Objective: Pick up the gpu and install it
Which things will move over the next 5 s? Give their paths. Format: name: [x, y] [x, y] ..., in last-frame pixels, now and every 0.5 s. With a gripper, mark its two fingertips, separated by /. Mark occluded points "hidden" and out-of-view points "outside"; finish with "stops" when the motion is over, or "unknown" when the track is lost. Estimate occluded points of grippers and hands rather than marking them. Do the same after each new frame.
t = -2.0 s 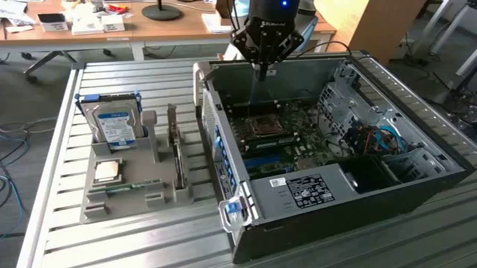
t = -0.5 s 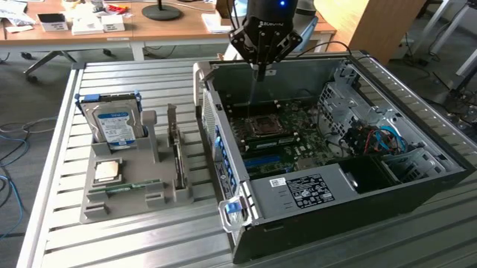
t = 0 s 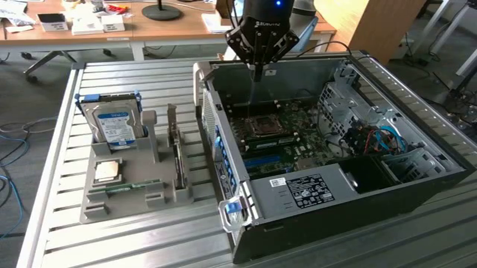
gripper: [255, 79]/[255, 79] [252, 79]/[252, 79] [250, 79]/[250, 79] [249, 79]/[249, 79] [249, 79]/[249, 79] [248, 80]/[248, 80] [248, 80]/[248, 80] [247, 80]/[247, 80] [246, 80]/[246, 80] stops

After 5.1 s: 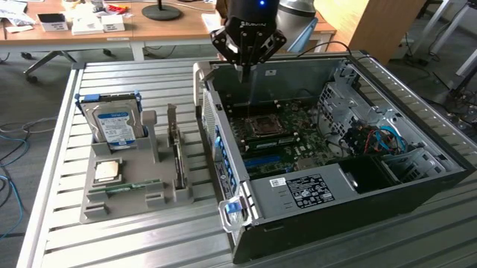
gripper: [243, 80]/[243, 80] [242, 80]/[242, 80] [241, 80]/[241, 80] [240, 80]/[240, 80] [237, 81]/[237, 81] [233, 81]/[233, 81] [228, 81]/[228, 81] [222, 82]/[222, 82] [216, 82]/[216, 82] [210, 83]/[210, 83] [205, 83]/[205, 84]

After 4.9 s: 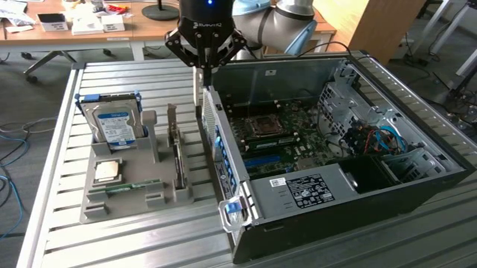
gripper: [206, 83]/[206, 83] [201, 84]/[201, 84] [200, 84]/[199, 84] [200, 84]/[199, 84] [197, 84]/[197, 84] [193, 85]/[192, 85] [186, 85]/[186, 85] [181, 86]/[180, 86] [176, 87]/[176, 87] [172, 87]/[172, 87] [172, 87]/[172, 87]

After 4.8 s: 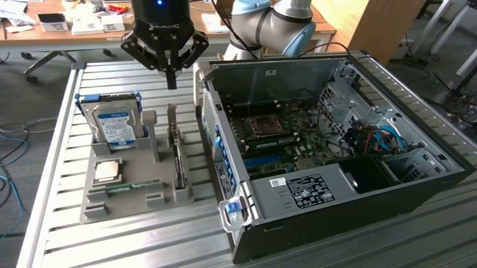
gripper: [172, 87]/[172, 87] [172, 87]/[172, 87] [173, 90]/[172, 90] [173, 95]/[173, 95] [174, 99]/[173, 99] [174, 102]/[173, 102] [172, 104]/[171, 104] stops

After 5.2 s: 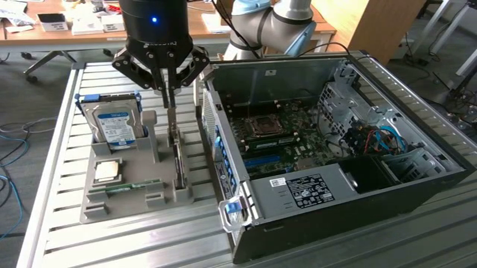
gripper: [171, 105]/[168, 105] [177, 104]/[162, 106] [180, 104]/[159, 106] [180, 107]/[160, 108] [180, 110]/[161, 112] [180, 113]/[161, 115] [181, 114]/[161, 116] [181, 114]/[161, 116] [181, 116]/[161, 118] stops

